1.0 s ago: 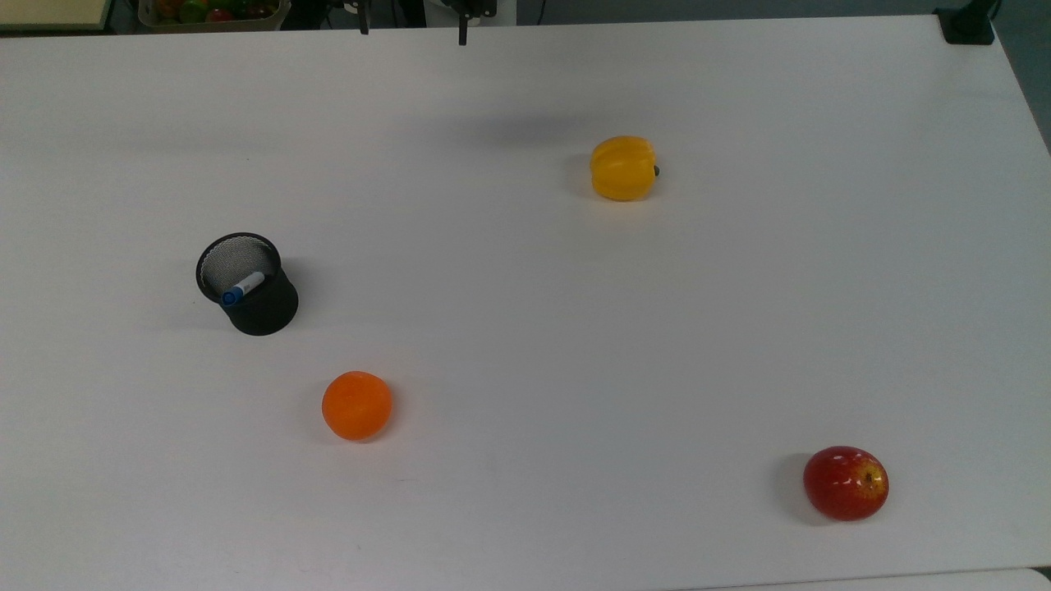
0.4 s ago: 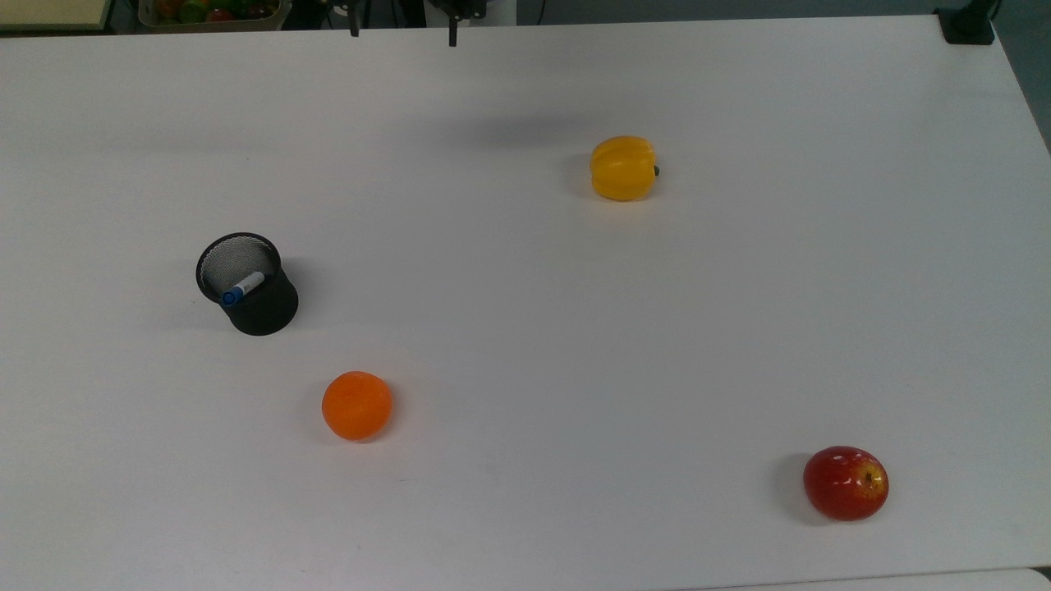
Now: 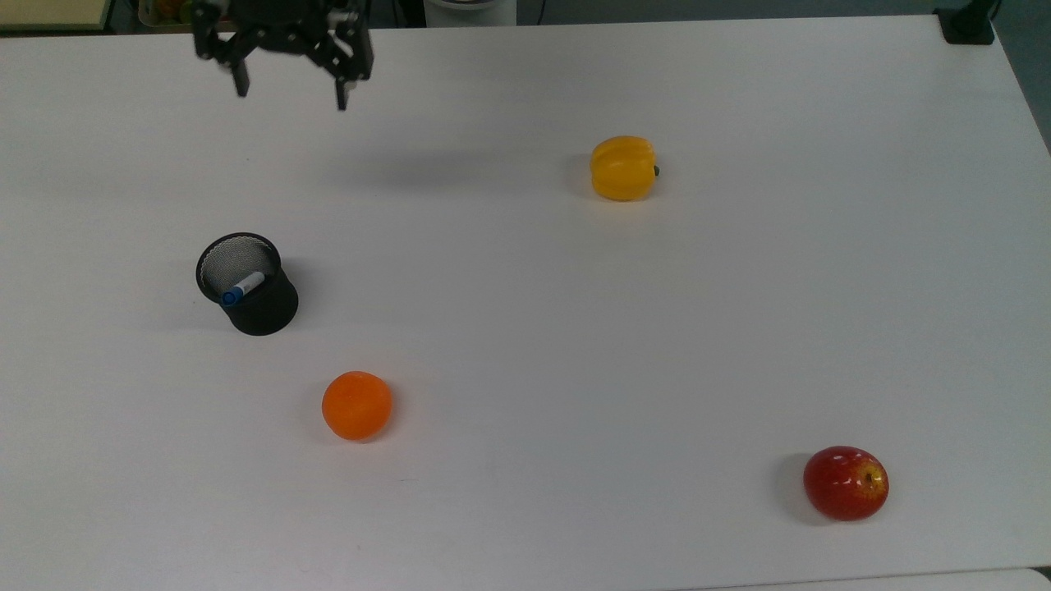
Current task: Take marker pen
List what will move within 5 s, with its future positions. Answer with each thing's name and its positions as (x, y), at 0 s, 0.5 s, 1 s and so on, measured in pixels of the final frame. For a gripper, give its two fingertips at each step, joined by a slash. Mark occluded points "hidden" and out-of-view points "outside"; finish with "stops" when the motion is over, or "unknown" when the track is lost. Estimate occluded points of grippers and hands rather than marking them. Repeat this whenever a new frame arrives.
blue and white marker pen: (248, 286) (248, 286) (248, 286) (243, 286) (212, 255) (277, 215) (451, 170) (491, 183) (498, 213) (517, 218) (504, 218)
gripper: (253, 90)/(343, 102) (186, 225)/(272, 240) (208, 305)/(255, 313) (220, 310)/(235, 312) (153, 254)/(171, 258) (260, 227)/(277, 231) (443, 183)/(457, 184) (484, 201)/(498, 202) (481, 212)/(510, 213) (456, 199)/(533, 202) (400, 94)/(486, 97)

